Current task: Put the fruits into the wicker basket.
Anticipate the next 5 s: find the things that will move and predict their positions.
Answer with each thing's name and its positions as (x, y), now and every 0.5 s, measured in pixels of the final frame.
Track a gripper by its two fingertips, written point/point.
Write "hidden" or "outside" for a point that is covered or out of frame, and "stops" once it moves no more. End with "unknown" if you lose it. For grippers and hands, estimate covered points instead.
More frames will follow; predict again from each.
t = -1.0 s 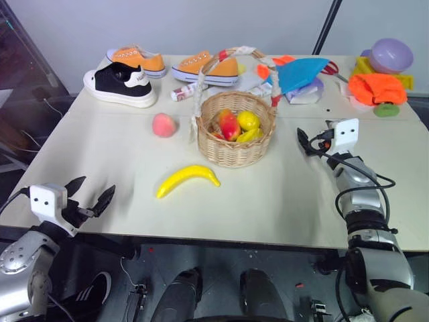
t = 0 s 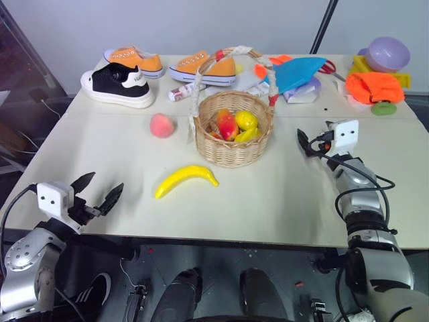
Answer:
yellow banana: (187, 176) (187, 176) (187, 176) (188, 176) (198, 150) (234, 92) (238, 107) (243, 121) stops
left gripper: (95, 172)/(123, 183) (127, 165)/(150, 180) (165, 157)/(182, 177) (181, 171)/(191, 185) (183, 154)/(192, 160) (214, 103)/(225, 108) (209, 108)/(227, 117) (203, 113)/(228, 127) (130, 107)/(156, 109) (151, 111)/(175, 115) (154, 121)/(172, 127)
right gripper: (298, 129)/(326, 121) (281, 154)/(301, 136) (259, 187)/(268, 154) (255, 184)/(265, 152) (253, 180)/(263, 148) (249, 174)/(260, 143) (252, 166)/(266, 137) (255, 159)/(272, 131) (233, 168)/(247, 136) (231, 168)/(247, 135) (234, 166)/(250, 134)

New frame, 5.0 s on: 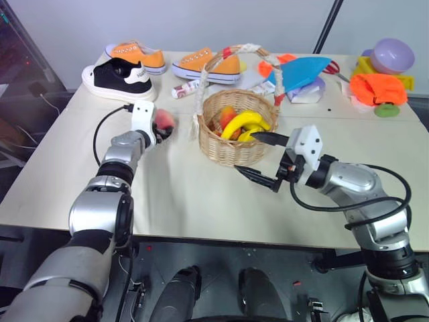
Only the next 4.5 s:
yellow banana: (243, 121) (243, 121) (243, 121) (243, 121) (243, 121) (243, 121) (280, 112) (350, 121) (384, 140) (375, 150)
pink peach: (164, 121) (157, 105) (224, 116) (228, 109) (221, 114) (214, 119) (254, 104) (326, 107) (364, 121) (355, 131)
wicker basket: (237, 119) (237, 119) (237, 119) (237, 119) (237, 119) (237, 119) (278, 106) (352, 113) (380, 133) (368, 143)
red-orange mango: (229, 125) (229, 125) (229, 125) (229, 125) (229, 125) (229, 125) (269, 113) (343, 119) (377, 138) (367, 148)
yellow lemon: (248, 121) (248, 121) (248, 121) (248, 121) (248, 121) (248, 121) (290, 114) (364, 126) (399, 149) (388, 158)
yellow starfruit: (250, 135) (250, 135) (250, 135) (250, 135) (250, 135) (250, 135) (285, 126) (353, 135) (383, 156) (371, 164)
left gripper: (154, 121)/(172, 127) (147, 105)/(167, 111) (215, 115)/(234, 125) (200, 117)/(221, 127) (168, 132)/(190, 146) (141, 140)/(166, 160) (155, 137)/(177, 157) (190, 136)/(205, 160) (219, 138)/(227, 165) (217, 143)/(225, 170)
right gripper: (234, 166)/(250, 134) (236, 165)/(252, 134) (258, 142)/(280, 115) (258, 127)/(284, 106) (259, 111)/(287, 96) (260, 102)/(282, 94) (316, 93)/(329, 88) (406, 109)/(416, 105) outside (416, 132)/(426, 136)

